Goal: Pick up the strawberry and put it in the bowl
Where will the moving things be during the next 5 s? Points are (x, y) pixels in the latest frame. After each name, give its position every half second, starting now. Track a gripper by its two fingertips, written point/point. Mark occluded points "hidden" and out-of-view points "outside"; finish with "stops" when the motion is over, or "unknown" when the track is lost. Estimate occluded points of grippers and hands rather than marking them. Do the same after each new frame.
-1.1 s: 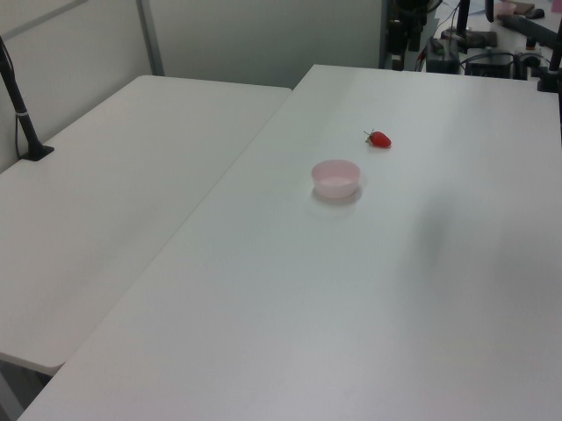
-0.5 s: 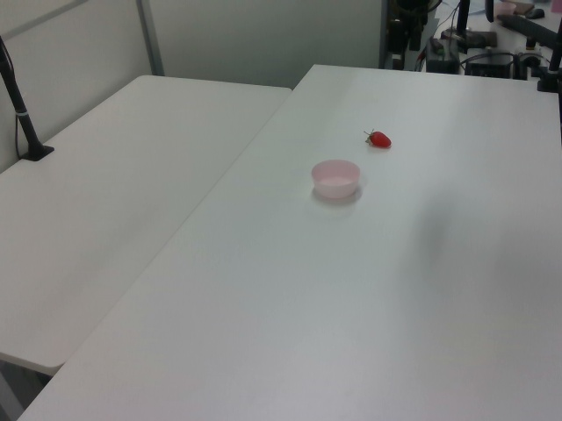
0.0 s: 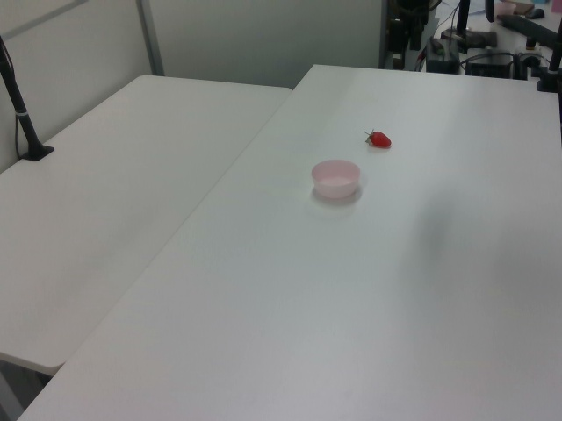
red strawberry: (379, 139) (379, 139) (379, 139) (379, 139) (379, 139) (379, 139) (379, 139) (362, 134) (343, 139) (341, 167) (342, 183)
gripper: (415, 51)/(399, 69) (424, 53)/(406, 70) (418, 63)/(397, 79) (414, 83)/(395, 98) (399, 107)/(381, 121) (386, 127)/(371, 138) (383, 138)/(373, 146) (366, 130)/(356, 136) (340, 141)/(329, 147) (343, 154)/(330, 162) (362, 123)/(342, 140)

